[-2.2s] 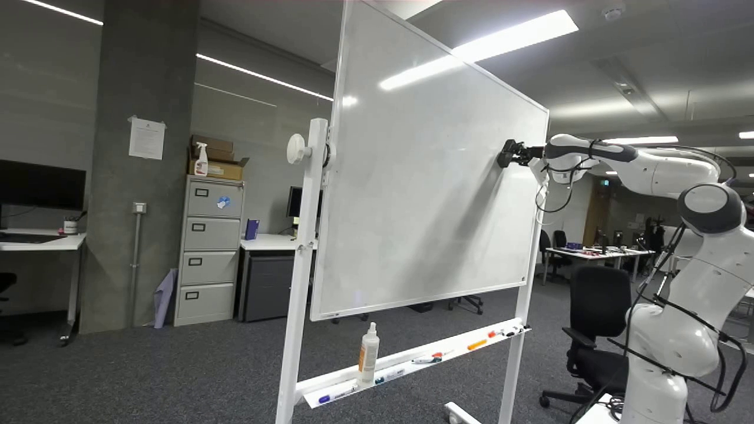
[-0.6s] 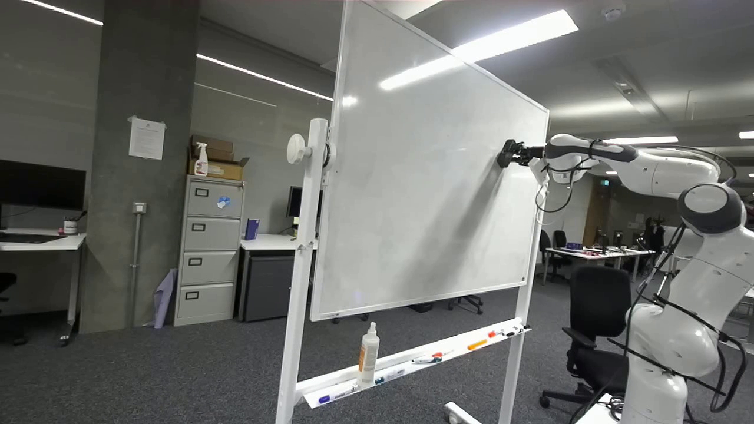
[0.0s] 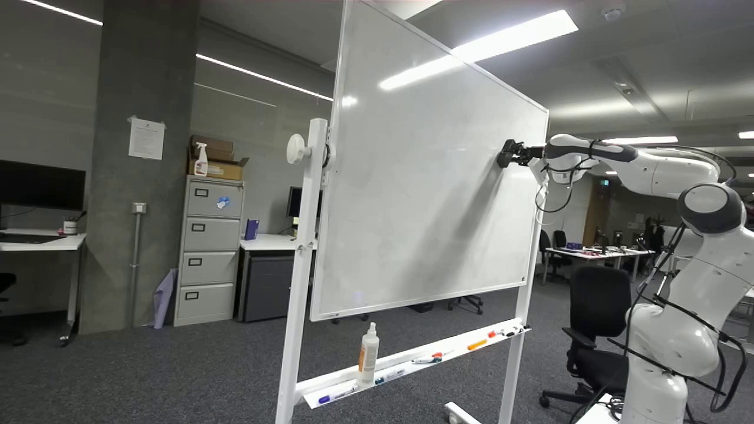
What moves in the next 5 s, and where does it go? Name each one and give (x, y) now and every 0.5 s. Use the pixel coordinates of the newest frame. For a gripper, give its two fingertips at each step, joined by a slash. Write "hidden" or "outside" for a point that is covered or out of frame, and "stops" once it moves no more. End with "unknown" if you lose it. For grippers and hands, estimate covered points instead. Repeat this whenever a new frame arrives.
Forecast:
black whiteboard eraser: (505, 154) (504, 153) (504, 153) (503, 143) (501, 133) (501, 134) (501, 136) (500, 138) (492, 148) (483, 158) (493, 181)
gripper: (508, 159)/(503, 152) (507, 158)/(502, 151) (507, 158)/(502, 151) (502, 152)/(498, 145) (501, 139)/(497, 132) (513, 142)/(509, 134) (509, 149)/(504, 142) (501, 142)/(496, 136) (487, 135)/(483, 129) (481, 154)/(478, 149) (491, 193)/(487, 187)

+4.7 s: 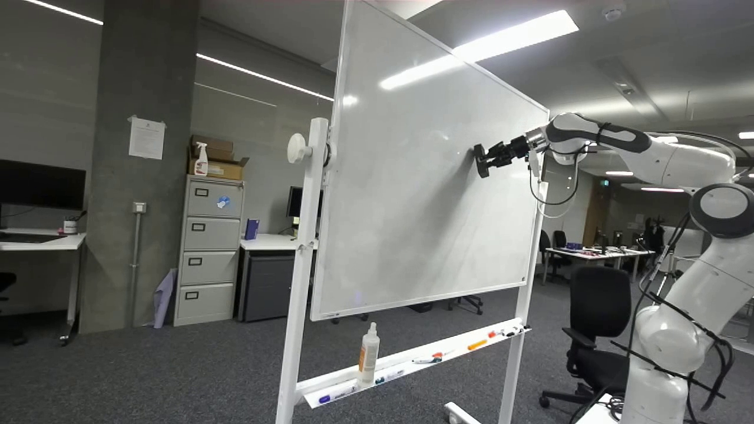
black whiteboard eraser: (481, 161) (499, 192) (519, 220) (543, 247) (550, 272) (546, 282) (539, 286) (530, 296) (523, 309) (521, 323) (512, 333)
gripper: (482, 167)/(478, 162) (499, 203)/(494, 197) (525, 226)/(517, 220) (552, 260)/(542, 255) (554, 287)/(541, 282) (550, 292)/(537, 287) (549, 292)/(536, 287) (529, 306)/(515, 304) (531, 313)/(516, 312) (531, 328)/(516, 326) (522, 343)/(508, 338)

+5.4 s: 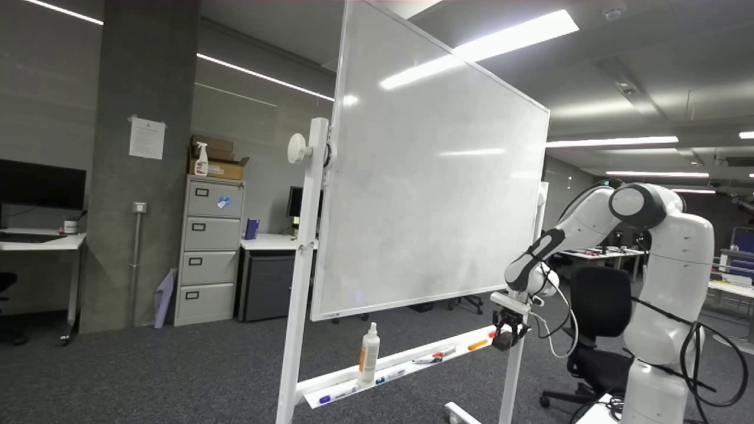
black whiteboard eraser: (503, 340) (493, 335) (489, 334) (487, 337) (482, 338) (480, 339) (476, 337) (472, 332) (473, 325) (478, 327) (481, 331)
gripper: (510, 345)/(498, 338) (499, 339)/(488, 332) (495, 339)/(484, 332) (493, 343)/(482, 335) (488, 342)/(478, 335) (486, 344)/(475, 336) (483, 343)/(473, 336) (477, 338)/(467, 330) (476, 330)/(466, 322) (485, 333)/(475, 325) (487, 337)/(477, 328)

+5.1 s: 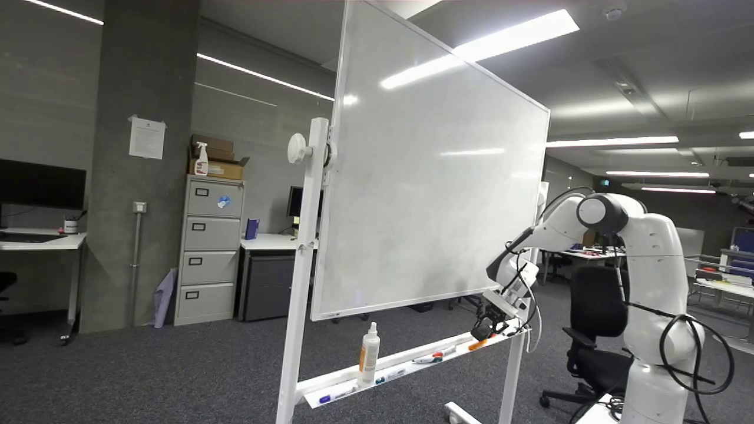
gripper: (487, 338)/(477, 329) (488, 345)/(478, 337) (484, 346)/(474, 337) (480, 344)/(471, 335) (479, 343)/(470, 334) (482, 345)/(472, 336) (484, 345)/(475, 336) (488, 348)/(475, 336) (493, 349)/(476, 334) (499, 344)/(480, 329) (521, 351)/(498, 342)

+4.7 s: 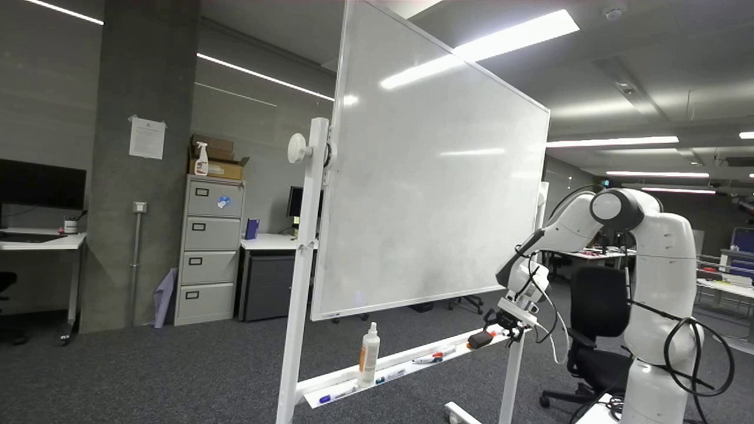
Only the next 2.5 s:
gripper: (506, 346)/(486, 333) (528, 350)/(505, 345) (541, 317)/(521, 320) (538, 279)/(521, 281) (531, 244)/(516, 246) (528, 237)/(513, 239)

